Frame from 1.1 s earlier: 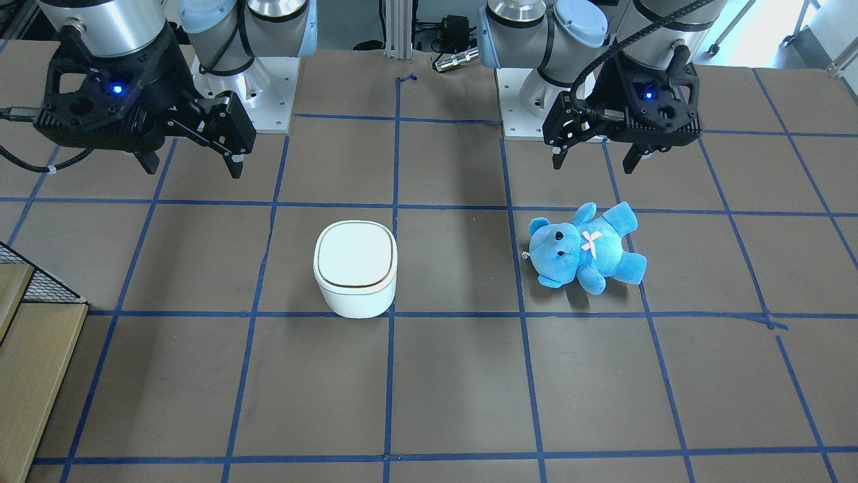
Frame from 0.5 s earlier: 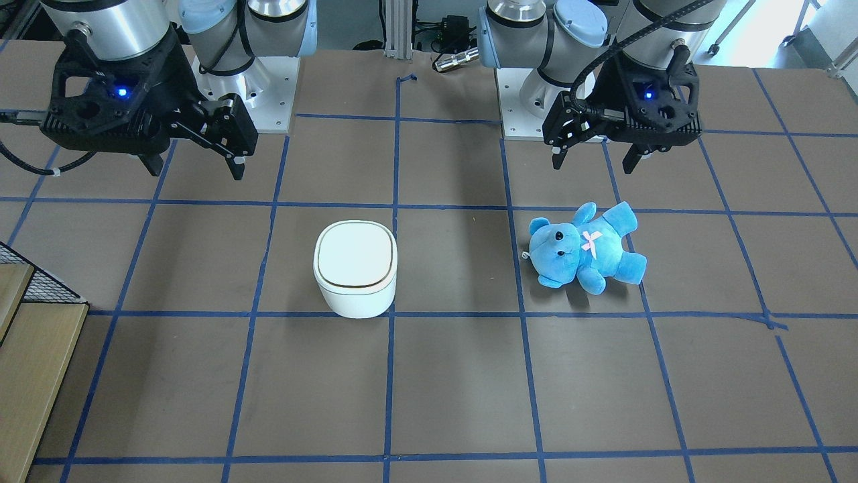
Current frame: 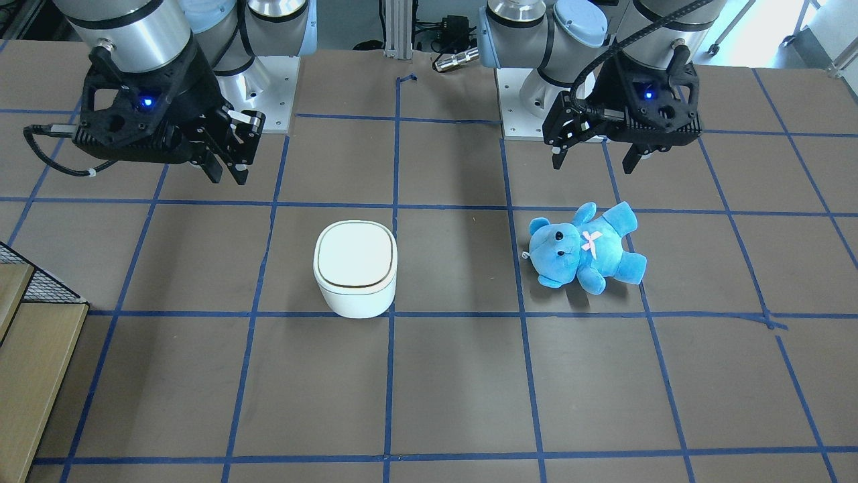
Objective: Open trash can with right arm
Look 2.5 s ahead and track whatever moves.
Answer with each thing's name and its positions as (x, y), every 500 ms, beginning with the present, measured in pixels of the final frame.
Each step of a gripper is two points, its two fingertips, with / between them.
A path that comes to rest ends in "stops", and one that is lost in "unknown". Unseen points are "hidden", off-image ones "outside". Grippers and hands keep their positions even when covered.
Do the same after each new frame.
white trash can lid: (355, 254) (355, 254) (355, 254) (355, 254) (364, 247) (371, 240)
left gripper: (216, 182)/(243, 184) (296, 224)/(304, 224) (318, 236)/(324, 236) (334, 246)/(341, 246) (309, 227)/(343, 229) (286, 211)/(346, 213)

